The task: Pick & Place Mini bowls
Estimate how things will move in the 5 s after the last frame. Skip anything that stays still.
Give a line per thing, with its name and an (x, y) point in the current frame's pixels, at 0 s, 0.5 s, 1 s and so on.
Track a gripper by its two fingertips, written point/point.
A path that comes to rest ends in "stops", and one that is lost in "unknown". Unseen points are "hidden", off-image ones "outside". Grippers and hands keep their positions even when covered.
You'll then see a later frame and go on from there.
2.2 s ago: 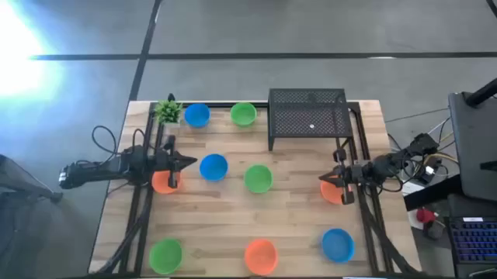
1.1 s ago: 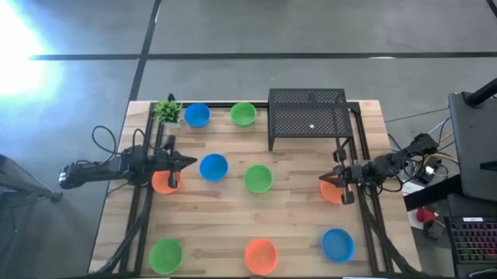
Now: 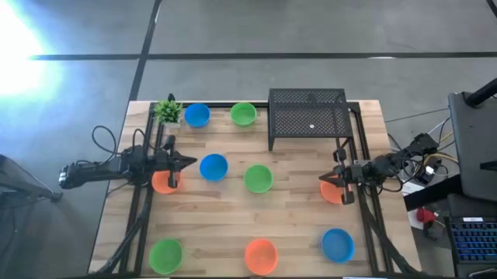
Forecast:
robot's right gripper: (319, 179)/(319, 179) (327, 172)/(327, 172) (329, 170)/(329, 170) (328, 170)/(328, 170) (327, 163)/(327, 163) (327, 163)/(327, 163) (327, 163)/(327, 163) (327, 161)/(327, 161) (331, 152)/(331, 152) (324, 158)/(324, 158) (323, 170)/(323, 170)

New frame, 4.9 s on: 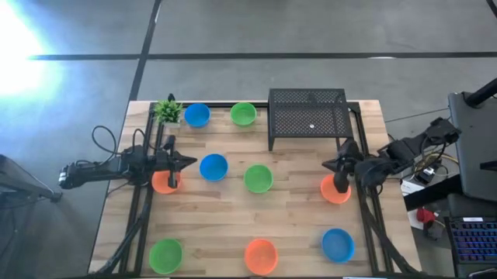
orange mini bowl: (335, 188) (335, 188) (335, 188) (335, 188) (335, 188) (335, 188) (334, 188) (333, 188) (329, 188) (325, 188) (319, 179)
robot's right gripper: (323, 166)/(323, 166) (326, 184)/(326, 184) (327, 189)/(327, 189) (325, 192)/(328, 188) (323, 193)/(327, 190) (324, 195)/(327, 192) (323, 196)/(326, 194) (323, 196)/(326, 194) (322, 196)/(324, 194) (320, 200)/(320, 200) (311, 195)/(311, 195)

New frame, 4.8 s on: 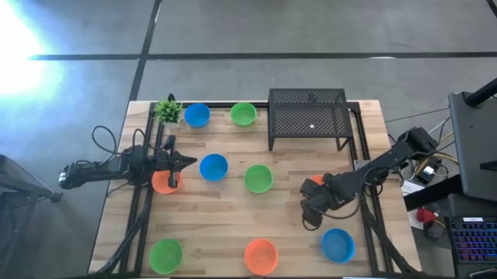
orange mini bowl: (319, 189) (319, 164) (320, 140) (328, 121) (333, 111) (337, 110) stops
robot's right gripper: (313, 202)/(313, 202) (314, 178)/(314, 178) (315, 154)/(315, 154) (321, 136)/(321, 136) (326, 119)/(326, 119) (327, 122)/(327, 122) (327, 122)/(327, 122) (326, 122)/(328, 119) (325, 122)/(328, 118) (328, 114)/(330, 112) (330, 108)/(333, 105)

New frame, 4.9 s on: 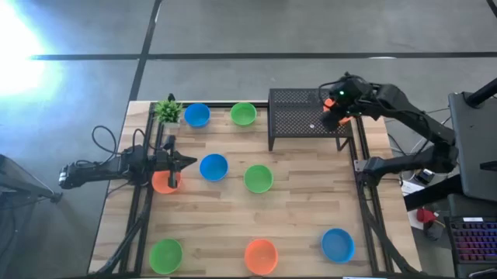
robot's left gripper: (197, 162)/(197, 162) (197, 162)/(197, 162) (197, 162)/(197, 162) (197, 161)/(197, 162) (195, 155)/(195, 155) (196, 149)/(196, 149) (204, 155)/(204, 155) (206, 157)/(206, 157) stops
robot's right gripper: (331, 109)/(334, 107) (328, 115)/(331, 112) (317, 129)/(318, 126) (307, 149)/(307, 145) (302, 148)/(303, 144) (298, 149)/(299, 145) (286, 163)/(286, 160) (278, 172)/(279, 169) (270, 175)/(271, 168) (265, 171)/(267, 166) (266, 171)/(269, 167)

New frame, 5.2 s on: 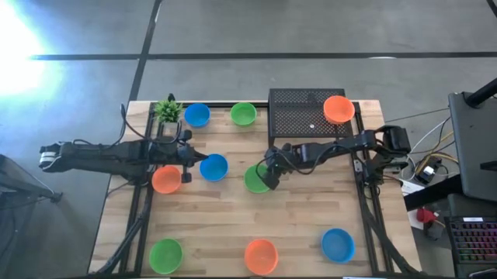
green mini bowl: (258, 178) (258, 178) (262, 180) (262, 177) (269, 161) (290, 122) (298, 112) (304, 106) stops
robot's right gripper: (267, 170)/(270, 166) (266, 171)/(269, 168) (267, 174)/(268, 172) (267, 169)/(267, 169) (274, 150)/(274, 150) (296, 111)/(296, 111) (308, 96)/(308, 96) (308, 98)/(309, 98) (310, 96)/(310, 96) stops

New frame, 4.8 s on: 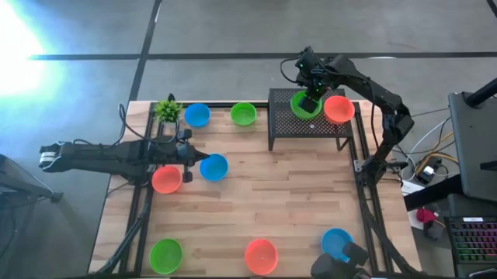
robot's right gripper: (311, 96)/(313, 93) (307, 100)/(308, 98) (311, 107)/(313, 105) (316, 110)/(317, 108) (319, 112)/(320, 110) (317, 108)/(318, 107) (308, 109)/(309, 107) (300, 121)/(301, 118) stops

